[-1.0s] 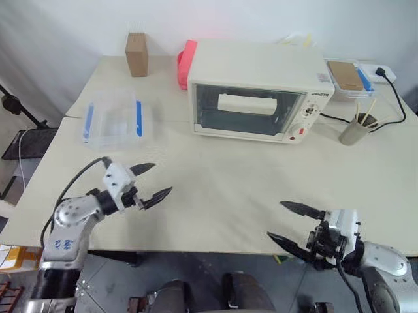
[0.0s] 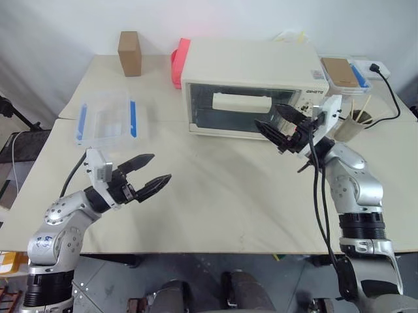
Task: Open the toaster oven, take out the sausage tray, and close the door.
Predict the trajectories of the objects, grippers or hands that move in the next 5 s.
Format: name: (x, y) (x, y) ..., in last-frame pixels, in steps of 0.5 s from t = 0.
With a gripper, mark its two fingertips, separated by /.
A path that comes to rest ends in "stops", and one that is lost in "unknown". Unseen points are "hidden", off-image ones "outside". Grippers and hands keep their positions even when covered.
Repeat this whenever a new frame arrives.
glass oven door with white handle: (240, 110) (240, 119) (239, 131) (241, 147) (235, 158) (235, 156) (229, 155) (226, 155) (225, 154) (223, 152) (227, 151)
metal baking tray: hidden hidden hidden (243, 100) (238, 100) (238, 100) (232, 99) (229, 98) (227, 102) (225, 108) (235, 128)
red sausage: hidden hidden hidden (248, 99) (243, 100) (243, 99) (237, 98) (234, 98) (233, 103) (234, 112) (245, 143)
left gripper: (155, 155)/(172, 175) (170, 143)/(182, 157) (188, 128)/(194, 136) (204, 123)/(208, 127) (199, 155)/(202, 160) (186, 153)/(195, 166) (171, 151)/(189, 166) (178, 135)/(197, 153) (187, 110)/(204, 126) (193, 87)/(209, 100) (187, 95)/(204, 106)
right gripper: (274, 105)/(254, 120) (267, 119)/(248, 139) (267, 138)/(249, 163) (269, 160)/(257, 190) (314, 159)/(289, 185) (265, 119)/(238, 144) (234, 103)/(225, 116) (225, 103)/(223, 110) (223, 110)/(222, 116) (222, 121)/(222, 127) (235, 148)/(236, 153)

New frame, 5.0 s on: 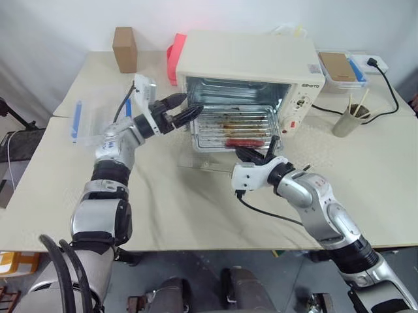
glass oven door with white handle: (227, 151) (230, 151) (230, 152) (231, 152) (231, 153) (234, 156) (235, 148) (244, 109) (248, 110) (263, 113) (251, 111)
metal baking tray: (235, 128) (232, 147) (224, 147) (216, 148) (192, 158) (143, 172) (127, 173) (148, 179) (211, 185) (240, 186) (233, 189)
red sausage: (245, 143) (245, 158) (238, 158) (231, 158) (209, 164) (166, 171) (150, 166) (168, 173) (229, 196) (255, 202) (257, 194)
left gripper: (187, 95)/(204, 106) (184, 140)/(185, 143) (186, 146)/(186, 149) (188, 152)/(186, 155) (171, 165)/(170, 169) (129, 185)/(128, 189) (119, 189)/(119, 194) (136, 192)/(135, 198) (189, 192)/(187, 196) (217, 188)/(215, 191) (211, 186)/(207, 189)
right gripper: (235, 148)/(236, 153) (234, 164)/(235, 168) (233, 164)/(233, 175) (232, 163)/(231, 182) (250, 167)/(246, 187) (291, 175)/(291, 178) (283, 166)/(283, 170) (316, 118)/(313, 122) (312, 191)/(300, 222) (326, 206)/(309, 234) (323, 202)/(305, 230)

